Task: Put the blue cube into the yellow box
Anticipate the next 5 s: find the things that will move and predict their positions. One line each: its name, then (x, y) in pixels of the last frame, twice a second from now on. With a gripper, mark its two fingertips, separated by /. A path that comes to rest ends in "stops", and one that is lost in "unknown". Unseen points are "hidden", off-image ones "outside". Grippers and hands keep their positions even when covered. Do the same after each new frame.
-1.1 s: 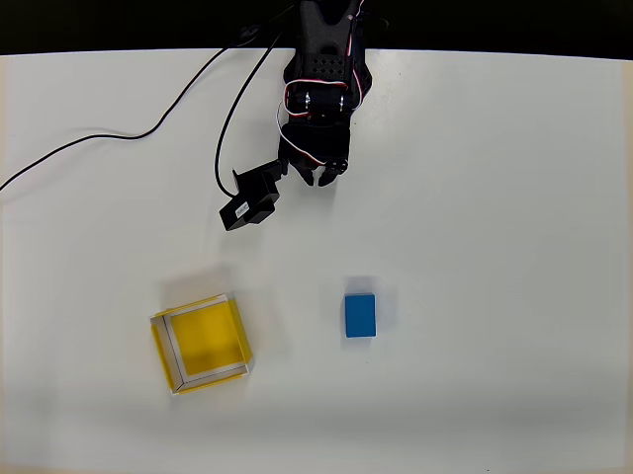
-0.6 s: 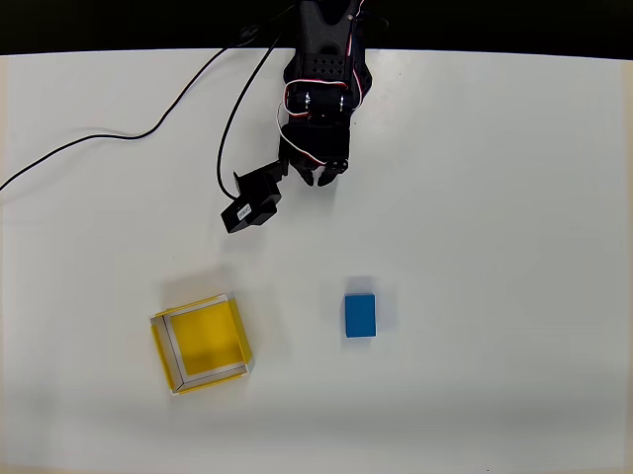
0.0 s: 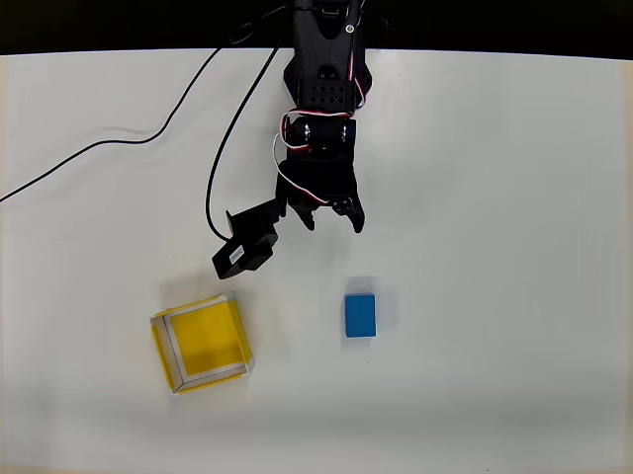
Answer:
blue cube: (360, 315) (360, 315) (360, 315) (360, 315) (359, 315) (351, 317) (339, 320) (288, 357) (190, 349) (184, 349) (197, 354)
gripper: (313, 231)/(351, 235) (300, 297)/(348, 306) (304, 325)/(351, 334) (329, 321)/(374, 328) (342, 319)/(377, 324) (341, 321)/(366, 324) (325, 328)/(351, 330) (274, 364)/(303, 366) (173, 355)/(200, 365) (163, 349)/(188, 361) (181, 355)/(206, 367)

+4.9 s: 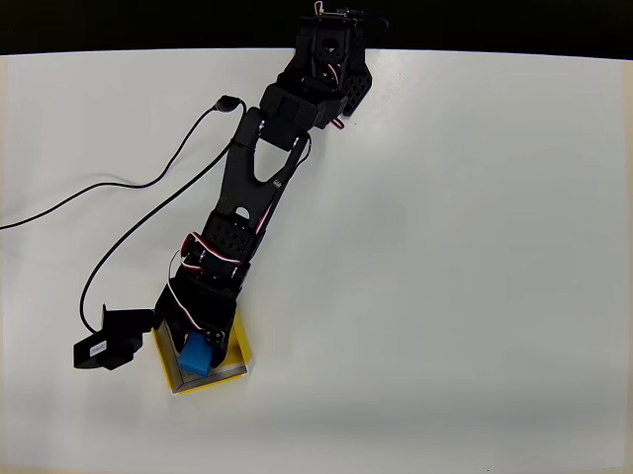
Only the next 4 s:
gripper: (181, 355)/(206, 366) (178, 357)/(214, 372) (258, 345)/(277, 348) (323, 253)/(328, 253) (316, 217)/(318, 217) (312, 190)/(314, 190) (314, 184)/(315, 184) stops

